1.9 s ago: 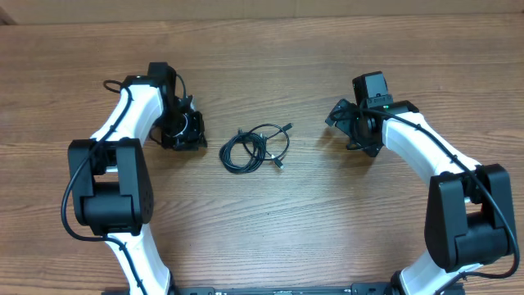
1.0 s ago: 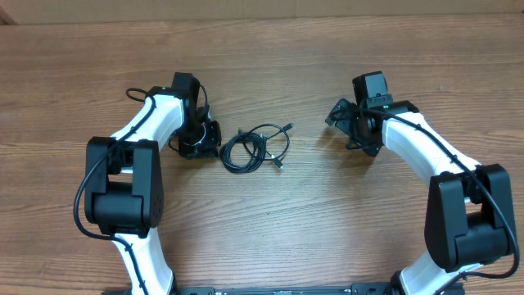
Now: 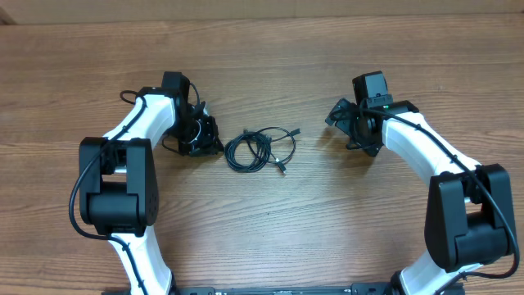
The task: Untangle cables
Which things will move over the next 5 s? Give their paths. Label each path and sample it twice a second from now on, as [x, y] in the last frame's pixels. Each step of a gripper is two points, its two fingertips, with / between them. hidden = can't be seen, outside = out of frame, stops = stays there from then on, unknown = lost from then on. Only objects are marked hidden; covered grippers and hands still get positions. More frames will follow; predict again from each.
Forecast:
robot's left gripper: [218, 152]/[223, 149] [218, 150]/[226, 147] [221, 147]/[227, 144] [223, 145]/[229, 142] [223, 143]/[231, 140] [225, 147]/[234, 143] [227, 152]/[239, 148] [226, 153]/[235, 150] [218, 143]/[233, 138] [208, 159]/[227, 155] [214, 161]/[229, 158]
robot's right gripper: [332, 120]/[361, 142] [332, 120]/[361, 142] [332, 120]/[361, 142] [332, 120]/[361, 142] [332, 120]/[361, 142] [332, 120]/[361, 142] [332, 120]/[361, 142] [317, 129]/[345, 150] [289, 136]/[319, 148] [267, 144]/[300, 147] [273, 143]/[305, 148]

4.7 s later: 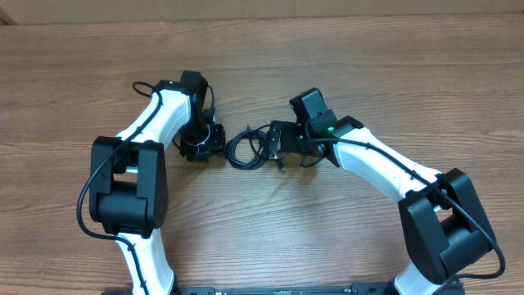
robot's left gripper: [208, 162]/[225, 158] [214, 159]/[230, 157] [219, 153]/[237, 148] [226, 143]/[242, 139] [225, 141]/[237, 139] [224, 144]/[237, 143] [214, 158]/[229, 157] [210, 161]/[227, 159] stops
robot's right gripper: [269, 139]/[303, 144] [274, 146]/[307, 151] [273, 145]/[306, 150] [273, 144]/[306, 149] [268, 143]/[301, 149] [264, 145]/[297, 148] [269, 147]/[303, 155] [254, 151]/[286, 152] [272, 125]/[304, 133] [301, 137]/[335, 151] [279, 141]/[310, 151]

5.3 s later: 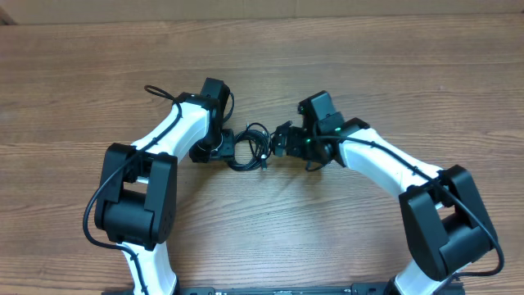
black cable bundle: [250, 148] [246, 151] [245, 151] [244, 152] [242, 152] [236, 152] [220, 152] [226, 149] [233, 149] [239, 151] [238, 150]
robot's left gripper: [207, 160]/[226, 158] [206, 160]/[227, 158] [203, 160]/[225, 158] [202, 160]/[224, 158] [205, 152]/[228, 149] [195, 157]/[217, 153] [162, 174]/[185, 162] [165, 172]/[187, 163] [203, 161]/[227, 160] [198, 160]/[226, 157] [194, 147]/[222, 145]
robot's right gripper: [271, 147]/[303, 153] [255, 151]/[288, 152] [264, 148]/[299, 150] [267, 155]/[303, 157] [258, 155]/[293, 155] [258, 154]/[292, 154] [258, 154]/[293, 156] [250, 156]/[283, 156] [243, 161]/[276, 160] [252, 150]/[286, 148] [254, 149]/[289, 146]

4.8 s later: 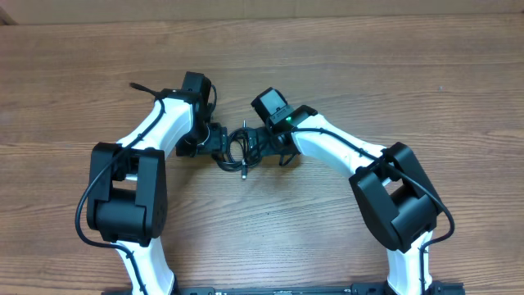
black cable bundle: [238, 151] [237, 149] [226, 147] [208, 149] [209, 150] [225, 148] [249, 150] [249, 150] [247, 150] [252, 149] [266, 147]
robot's left gripper: [194, 154]/[222, 151] [195, 147]/[222, 145] [180, 159]/[212, 149] [137, 180]/[165, 156] [124, 192]/[154, 168] [83, 153]/[115, 121] [146, 137]/[179, 118] [183, 156]/[215, 148] [182, 166]/[210, 160] [163, 174]/[198, 167] [125, 164]/[163, 152]
robot's right gripper: [253, 149]/[288, 146] [255, 148]/[290, 146] [257, 146]/[292, 146] [250, 148]/[285, 149] [252, 148]/[287, 149] [274, 147]/[310, 150] [286, 150]/[320, 152] [278, 148]/[312, 149] [281, 150]/[316, 146] [286, 152]/[320, 147] [295, 153]/[331, 154]

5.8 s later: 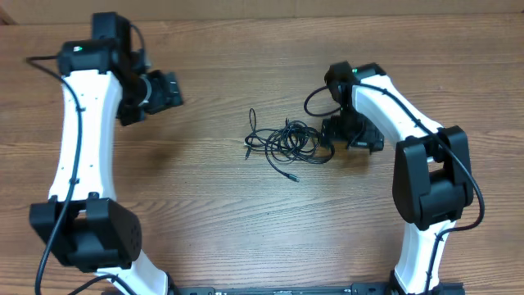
black cable bundle: [289, 143] [289, 143] [281, 156] [270, 166] [269, 150] [264, 143] [259, 147] [256, 148] stops
robot's left gripper: [151, 117]/[186, 103] [216, 118]/[250, 110] [243, 159]/[254, 159] [238, 155]/[238, 155] [259, 107]/[259, 107] [268, 113]/[268, 113] [266, 119]/[266, 119] [260, 117]/[260, 117] [262, 117]/[262, 117] [265, 117]/[265, 117] [255, 113]/[255, 113]
robot's right gripper: [331, 148]/[369, 152] [318, 137]/[356, 141] [305, 129]/[341, 136] [297, 144]/[310, 147] [302, 137]/[313, 142] [291, 135]/[302, 140] [277, 150]/[288, 147] [277, 151]/[283, 149] [273, 149]/[284, 145] [271, 147]/[275, 146] [275, 153]/[275, 153]

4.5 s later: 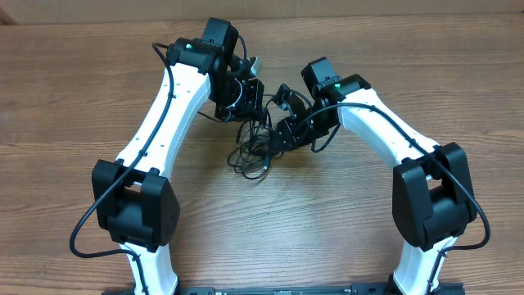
black cable bundle: [253, 146] [255, 146] [248, 120] [240, 135] [249, 140] [256, 145] [257, 143] [262, 146] [266, 147] stops
robot's left gripper: [265, 117]/[265, 117] [255, 113]/[255, 113] [232, 79]/[232, 79] [237, 99]/[238, 99] [255, 109]/[255, 108] [254, 108]/[254, 108] [244, 97]/[245, 96] [207, 118]/[236, 105] [195, 130]/[231, 118] [215, 100]/[244, 84] [206, 104]/[227, 80]
robot's right gripper: [271, 147]/[275, 146] [275, 153]/[275, 153] [278, 159]/[278, 159] [271, 160]/[283, 156] [266, 152]/[279, 148] [269, 148]/[269, 148] [273, 158]/[273, 158] [275, 160]/[275, 160] [283, 151]/[284, 151] [287, 151]/[289, 151] [287, 152]/[290, 151]

